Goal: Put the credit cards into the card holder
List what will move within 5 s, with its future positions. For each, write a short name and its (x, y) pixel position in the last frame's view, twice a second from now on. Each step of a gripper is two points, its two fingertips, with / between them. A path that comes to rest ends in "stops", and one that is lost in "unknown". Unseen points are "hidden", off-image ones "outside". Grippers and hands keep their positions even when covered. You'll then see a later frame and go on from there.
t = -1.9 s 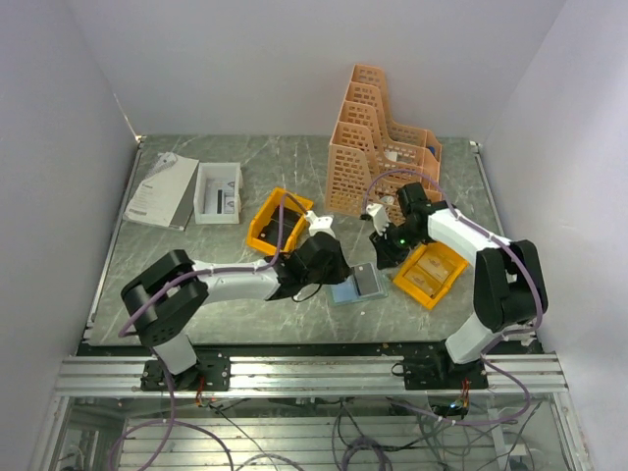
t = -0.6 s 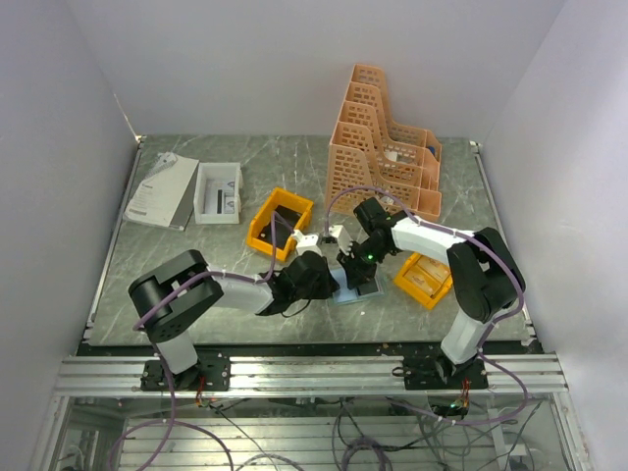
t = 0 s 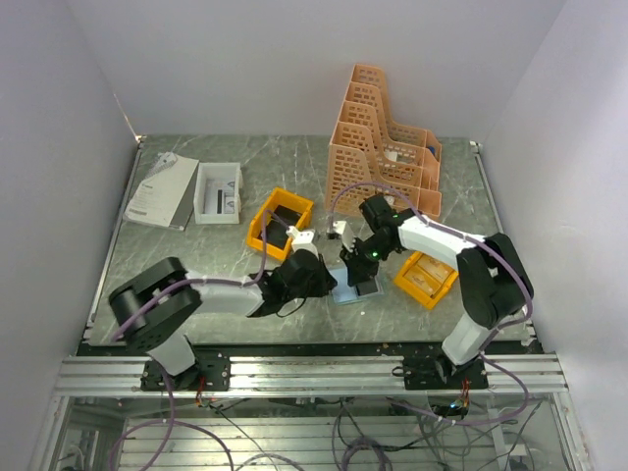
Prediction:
robot's left gripper: (336, 282)/(336, 282) (282, 214)/(299, 213) (215, 183)/(231, 177) (208, 175)/(223, 172) (214, 193)/(228, 192) (213, 199)/(228, 198) (214, 201)/(229, 200) (211, 200)/(227, 199) (210, 198)/(220, 197) (202, 192)/(207, 191) (203, 200)/(207, 199)
robot's right gripper: (349, 284)/(350, 282) (354, 251)/(356, 230) (348, 250)/(346, 225) (349, 258)/(347, 236) (350, 257)/(348, 237) (350, 259)/(348, 239) stops

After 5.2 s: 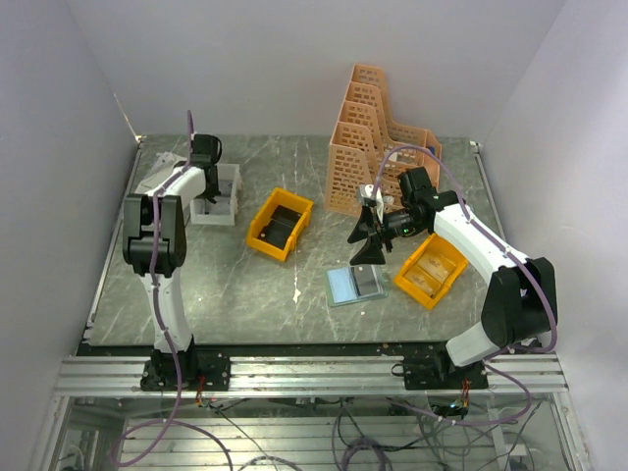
silver credit card: (218, 199) (217, 198) (210, 194) (213, 191) (216, 194) (214, 196) (197, 177) (258, 196) (303, 233) (341, 273) (347, 276)
robot's left gripper: (205, 198)/(205, 198) (206, 184)/(206, 184) (210, 184)/(210, 184) (213, 182)/(213, 182) (213, 187)/(214, 186) (213, 190)/(213, 190) (188, 165)/(188, 165) (251, 187)/(251, 187) (316, 244)/(316, 244) (340, 270)/(340, 270) (347, 269)/(347, 269)
robot's right gripper: (350, 262)/(348, 242) (350, 262)/(348, 242) (351, 262)/(348, 242) (351, 262)/(348, 242) (351, 262)/(348, 242) (351, 262)/(348, 242) (351, 262)/(348, 242) (353, 264)/(349, 241) (358, 249)/(352, 222) (358, 273)/(352, 251) (351, 266)/(349, 258)

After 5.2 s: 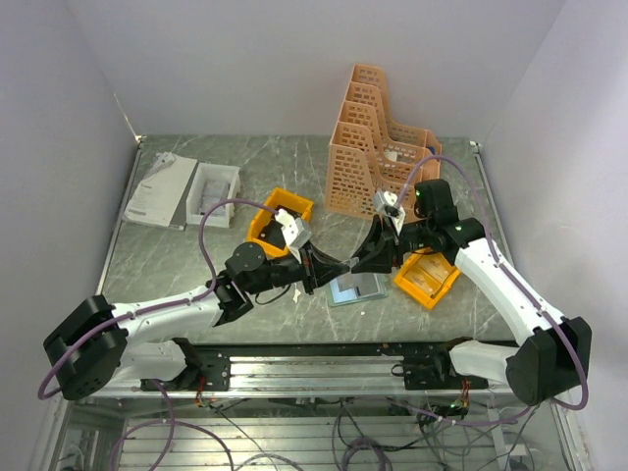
silver credit card: (348, 276) (348, 275) (348, 275) (347, 267) (347, 264) (346, 263) (347, 267) (348, 266) (352, 261) (363, 281) (364, 277)
robot's left gripper: (348, 268)/(348, 268) (346, 265)/(348, 270) (329, 280)/(335, 292) (340, 275)/(344, 280) (349, 277)/(349, 277) (345, 275)/(345, 275) (344, 279)/(344, 279) (344, 278)/(344, 279) (305, 279)/(315, 286) (305, 277)/(316, 280) (309, 287)/(321, 288)
robot's right gripper: (351, 269)/(349, 262) (349, 268)/(349, 267) (352, 265)/(351, 264) (352, 257)/(352, 256) (352, 257)/(352, 255) (355, 262)/(352, 255) (355, 261)/(352, 255) (353, 259)/(353, 258) (355, 253)/(355, 253) (361, 274)/(361, 273) (365, 264)/(366, 264)

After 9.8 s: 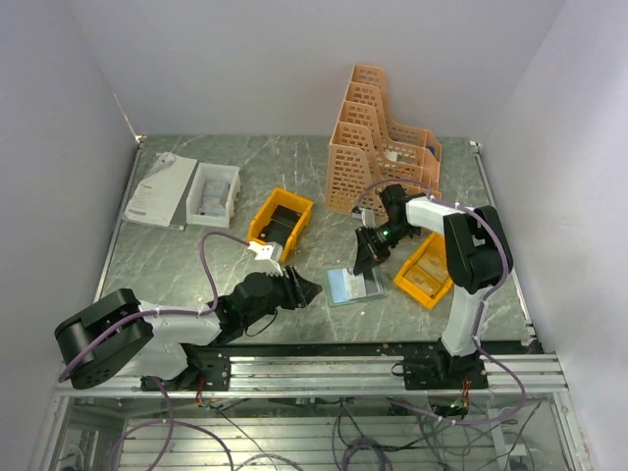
robot's left gripper: (309, 286)/(321, 286) (309, 285)/(321, 286) (316, 288)/(328, 289) (366, 288)/(370, 288) (372, 282)/(374, 282) (365, 281)/(368, 281) (356, 282)/(363, 280) (350, 281)/(359, 279) (342, 281)/(351, 281) (315, 287)/(339, 290) (314, 281)/(325, 281)
robot's right gripper: (354, 273)/(355, 273) (350, 274)/(351, 274) (348, 274)/(350, 274) (347, 275)/(349, 275) (347, 275)/(349, 275) (347, 275)/(348, 275) (346, 275)/(348, 275) (344, 275)/(348, 276) (346, 271)/(351, 270) (352, 264)/(354, 261) (345, 273)/(345, 272)

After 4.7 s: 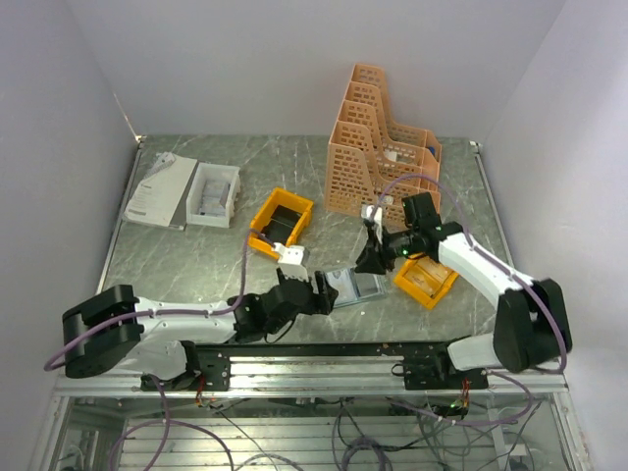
robot's left gripper: (312, 286)/(336, 289) (320, 283)/(324, 283) (327, 284)/(329, 283) (325, 287)/(328, 286) (327, 287)/(327, 287) (328, 288)/(328, 288) (330, 288)/(330, 288) (331, 288)/(335, 287) (337, 284)/(346, 284) (332, 283)/(345, 284) (343, 281)/(354, 283)
robot's right gripper: (355, 270)/(355, 263) (344, 280)/(344, 279) (347, 285)/(347, 284) (349, 286)/(349, 285) (349, 286)/(349, 285) (349, 286)/(349, 285) (349, 286)/(349, 285) (348, 285)/(347, 281) (357, 272)/(357, 267) (361, 270)/(361, 265) (368, 259)/(368, 254)

